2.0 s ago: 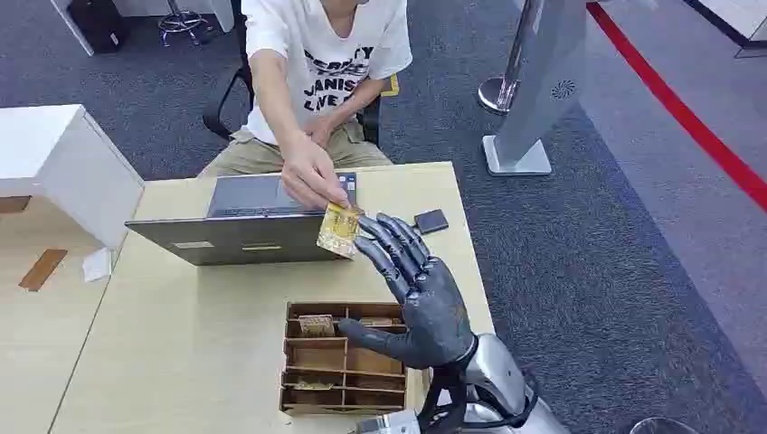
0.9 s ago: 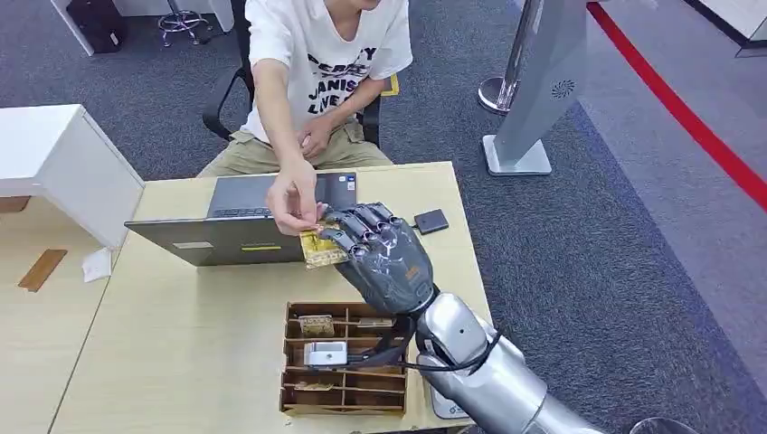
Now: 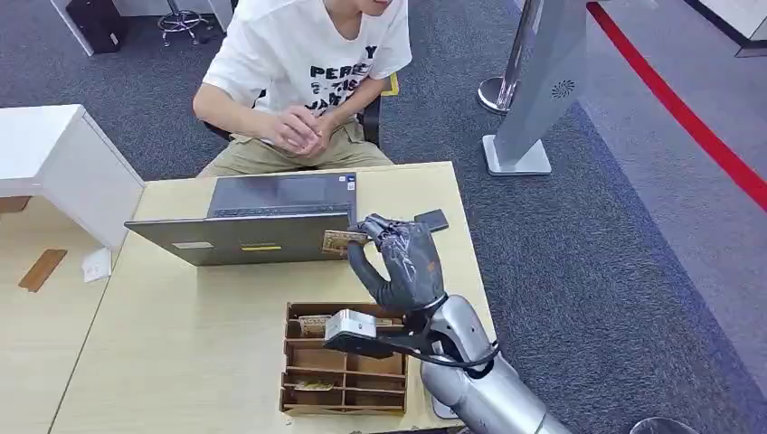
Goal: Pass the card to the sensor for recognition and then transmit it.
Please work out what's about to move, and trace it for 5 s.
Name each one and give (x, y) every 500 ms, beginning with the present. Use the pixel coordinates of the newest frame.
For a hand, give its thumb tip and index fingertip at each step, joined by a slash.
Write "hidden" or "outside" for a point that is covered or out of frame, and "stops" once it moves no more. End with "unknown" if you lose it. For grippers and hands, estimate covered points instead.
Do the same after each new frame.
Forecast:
yellow printed card: (345, 242) (381, 262) (417, 281) (453, 301) (461, 320) (465, 340) (462, 354) (461, 360) stops
robot hand: (354, 245)/(358, 225) (391, 263)/(395, 244) (428, 282)/(431, 263) (465, 301)/(467, 282) (473, 320)/(470, 298) (476, 337)/(472, 316) (472, 348)/(466, 327) (472, 353)/(465, 333) (477, 357)/(470, 337) stops

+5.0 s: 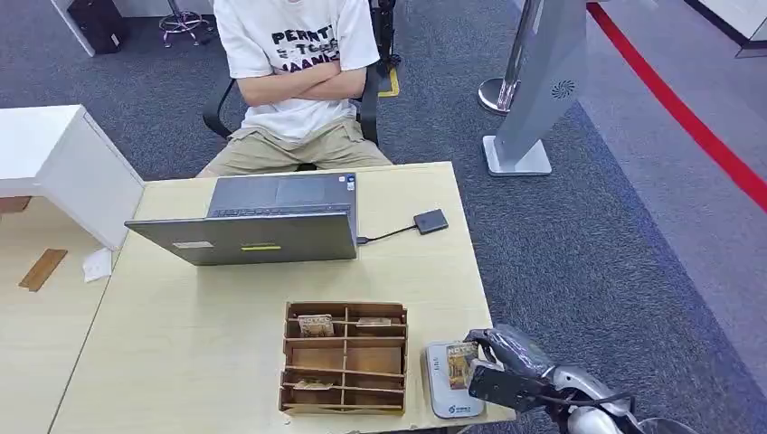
robot hand: (475, 362)/(465, 339) (463, 369)/(451, 346) (463, 366)/(452, 344) stops

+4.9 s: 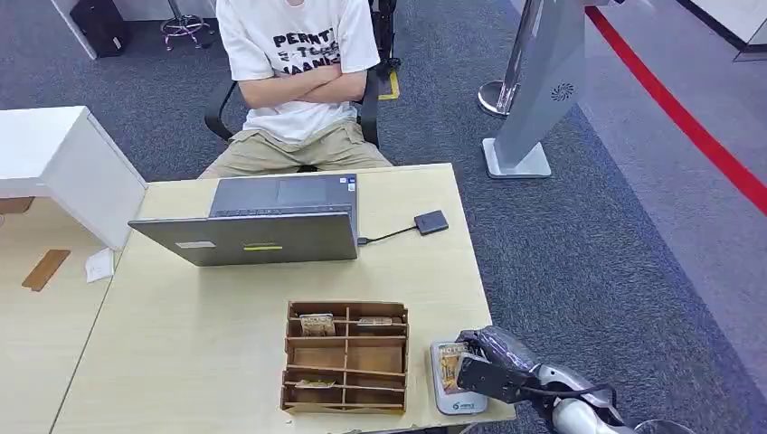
yellow printed card: (455, 369) (455, 369) (455, 369) (455, 369) (455, 369) (455, 369) (456, 369) (458, 367) (460, 362) (443, 344) (442, 327)
robot hand: (466, 361)/(457, 340) (466, 361)/(457, 341) (466, 362)/(457, 341) (466, 362)/(457, 342) (466, 362)/(457, 342) (466, 362)/(457, 341) (467, 360)/(457, 340) (469, 358)/(460, 339) (471, 355)/(465, 336) (458, 339)/(457, 319) (460, 320)/(458, 295)

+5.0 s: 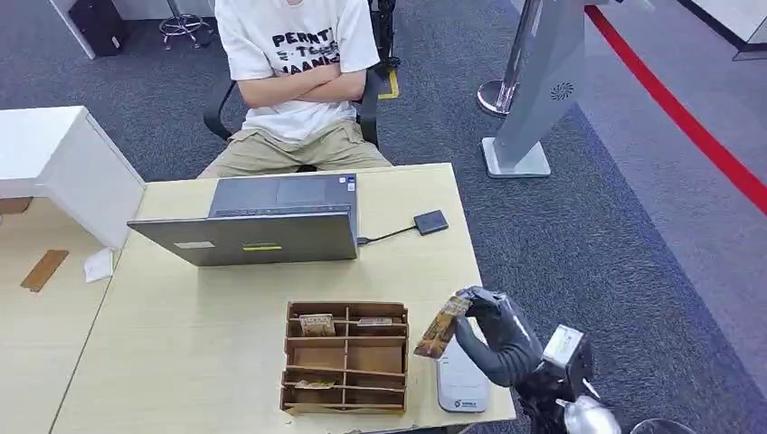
yellow printed card: (442, 327) (415, 247) (378, 175) (341, 146) (320, 146) (302, 147) (282, 147) hidden hidden hidden hidden
robot hand: (460, 320)/(458, 295) (434, 243)/(416, 219) (393, 175)/(383, 154) (354, 151)/(343, 135) (336, 175)/(309, 143) (335, 212)/(328, 135) (341, 256)/(365, 137) (369, 329)/(358, 215) (389, 397)/(346, 292) (378, 432)/(321, 354) (365, 432)/(319, 363)
human hand on the left: outside outside (331, 119)/(349, 147) (341, 120)/(343, 152) (337, 129)/(328, 152) (308, 136)/(300, 148) (280, 139)/(273, 148) (289, 138)/(285, 150) (294, 138)/(294, 151) (287, 138)/(289, 152) (285, 133)/(285, 149)
human hand on the right: outside outside outside outside outside outside (286, 122)/(287, 133) (292, 133)/(291, 148) (294, 140)/(292, 159) (285, 133)/(285, 150) (283, 132)/(284, 149)

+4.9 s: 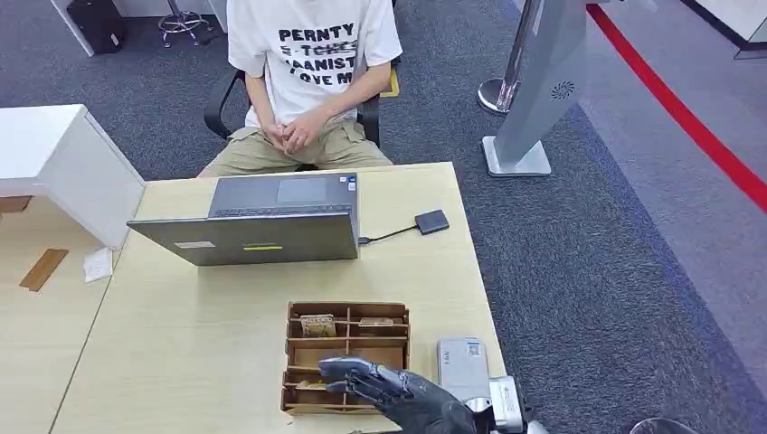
robot hand: (366, 432)/(319, 363) (364, 432)/(321, 361) (362, 432)/(322, 358) (360, 398)/(331, 350) (357, 362)/(340, 342) (354, 338)/(344, 329) (350, 335)/(340, 314) (352, 338)/(337, 305) (354, 339)/(340, 306) (360, 338)/(349, 309) (371, 333)/(365, 306)

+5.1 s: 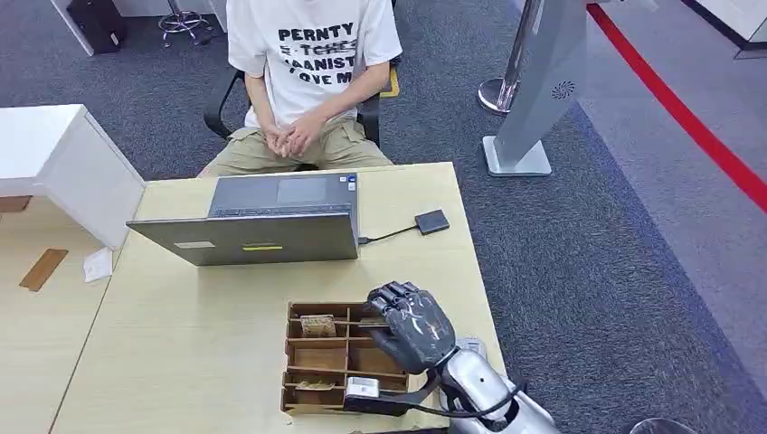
yellow printed card: (375, 323) (379, 315) (383, 310) (388, 291) (394, 285) (393, 281) (370, 244) (344, 210) (311, 185) (278, 161) (252, 141)
robot hand: (373, 332)/(368, 306) (374, 318)/(371, 305) (378, 314)/(378, 302) (399, 294)/(401, 278) (409, 288)/(411, 271) (407, 283)/(407, 266) (379, 247)/(377, 234) (350, 223)/(349, 205) (320, 246)/(325, 195) (291, 270)/(301, 185) (267, 289)/(282, 177)
human hand on the left: (285, 137)/(283, 152) (284, 137)/(284, 152) (290, 139)/(286, 154) (286, 137)/(284, 152) (280, 139)/(276, 153) (284, 144)/(280, 157) (313, 139)/(301, 166) (331, 135)/(313, 170) (303, 135)/(288, 160) (275, 134)/(263, 149) (253, 133)/(243, 140)
human hand on the right: (282, 135)/(282, 153) (281, 133)/(278, 149) (288, 140)/(287, 157) (285, 135)/(285, 153) (277, 131)/(277, 146) (291, 140)/(289, 159) (297, 139)/(293, 157) (299, 137)/(295, 156) (292, 132)/(289, 155) (284, 127)/(284, 154) (278, 123)/(279, 153)

